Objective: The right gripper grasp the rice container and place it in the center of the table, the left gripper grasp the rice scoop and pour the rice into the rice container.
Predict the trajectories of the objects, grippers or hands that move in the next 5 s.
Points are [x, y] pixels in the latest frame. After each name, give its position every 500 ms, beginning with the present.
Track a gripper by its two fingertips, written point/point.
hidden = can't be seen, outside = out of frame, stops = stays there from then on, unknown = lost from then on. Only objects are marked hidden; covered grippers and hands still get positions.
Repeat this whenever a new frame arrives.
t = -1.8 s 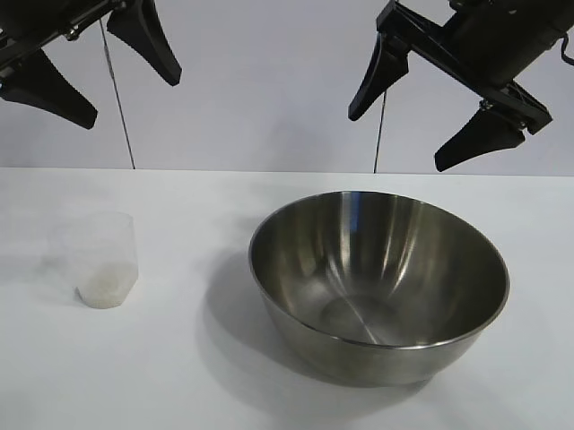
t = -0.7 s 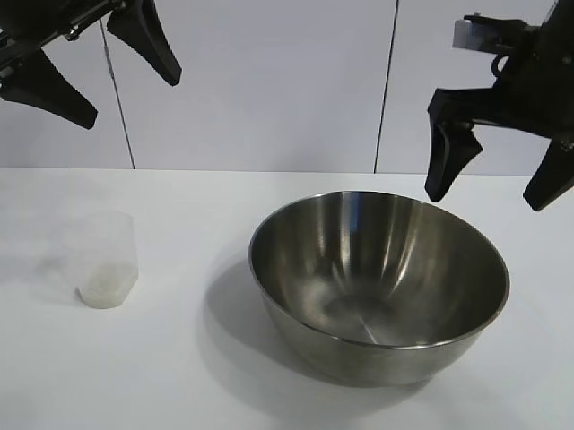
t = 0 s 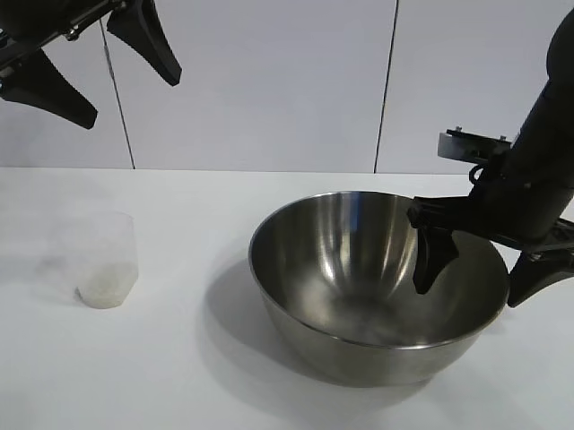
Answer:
stainless steel bowl: [378, 286] [371, 286] [375, 245] [352, 218] [297, 241] [270, 267] [272, 271] stops
robot's left gripper: [103, 121]/[157, 93] [104, 120]/[158, 93] [104, 120]/[158, 93] [104, 119]/[158, 92] [104, 119]/[158, 92] [104, 120]/[158, 93] [103, 118]/[156, 96] [99, 102]/[149, 88] [10, 65]/[67, 72] outside outside
robot's right gripper: [444, 296]/[501, 305] [464, 297]/[466, 297] [447, 285]/[448, 285] [454, 244]/[455, 244] [380, 264]/[380, 265] [365, 279]/[366, 280] [323, 219]/[375, 235] [381, 145]/[436, 167] [397, 142]/[450, 164] stops

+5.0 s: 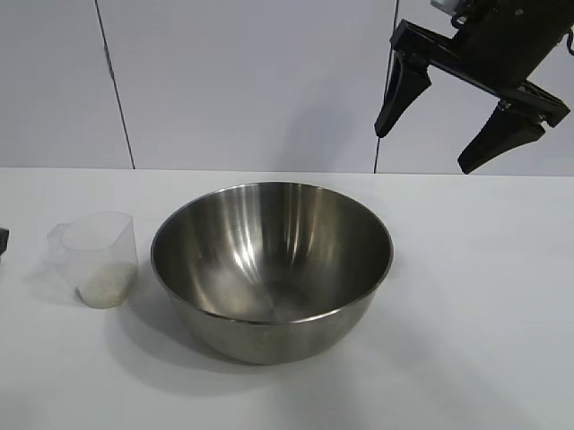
clear plastic measuring cup: [99, 258] [99, 258] [99, 258] [102, 257] [111, 254] [119, 251] [111, 247] [107, 217] [120, 161] [176, 119] [241, 160]
robot's left gripper: outside outside/[23, 313] [2, 294]/[48, 312] [23, 281]/[68, 297] [23, 262]/[68, 275] [44, 252]/[87, 265] [56, 236]/[87, 243] [88, 235]/[88, 235] [94, 139]/[95, 139] [179, 89]/[179, 90] [250, 126]/[251, 126]

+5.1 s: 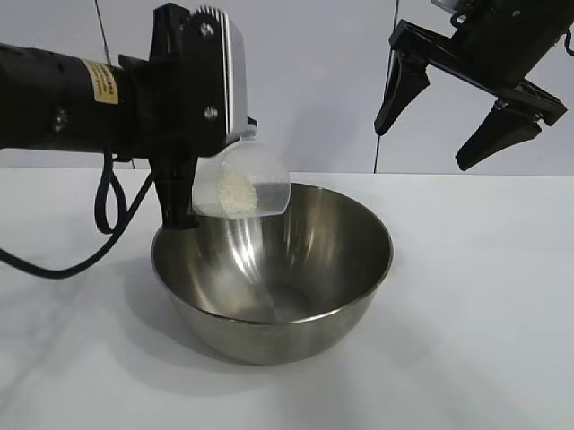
clear plastic measuring cup: [240, 178] [248, 180] [253, 183] [259, 188] [267, 192] [287, 191] [316, 120] [281, 38] [173, 4] [90, 48] [77, 141]
robot's left gripper: [256, 143]/[256, 144] [284, 141]/[284, 141] [310, 153]/[310, 153] [316, 155]/[316, 155] [315, 172]/[315, 172] [338, 147]/[338, 147] [317, 69]/[317, 69] outside outside [37, 26]/[38, 26] [23, 132]/[23, 132]

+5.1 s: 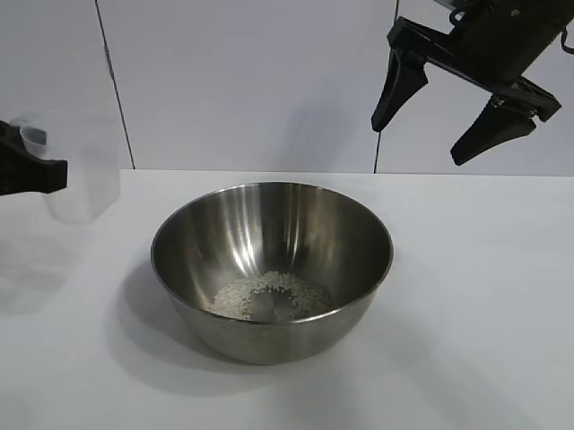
clear plastic measuring cup: [79, 166] [101, 242] [105, 254] [115, 256] [114, 260] stops
robot's left gripper: [40, 153]/[40, 153] [76, 237]/[77, 237] [79, 248]/[79, 248] [64, 248]/[88, 253] [41, 279]/[81, 288] outside/[32, 352] outside/[21, 273] outside/[26, 131] [64, 112]/[124, 87] [102, 136]/[158, 107] [104, 134]/[159, 106]
robot's right gripper: [393, 137]/[443, 157] [392, 136]/[442, 157] [392, 136]/[442, 157] [392, 136]/[442, 157] [392, 136]/[441, 156] [392, 135]/[441, 156] [392, 135]/[441, 156] [390, 135]/[443, 157] [379, 127]/[431, 154] [373, 123]/[424, 152] [373, 123]/[424, 152]

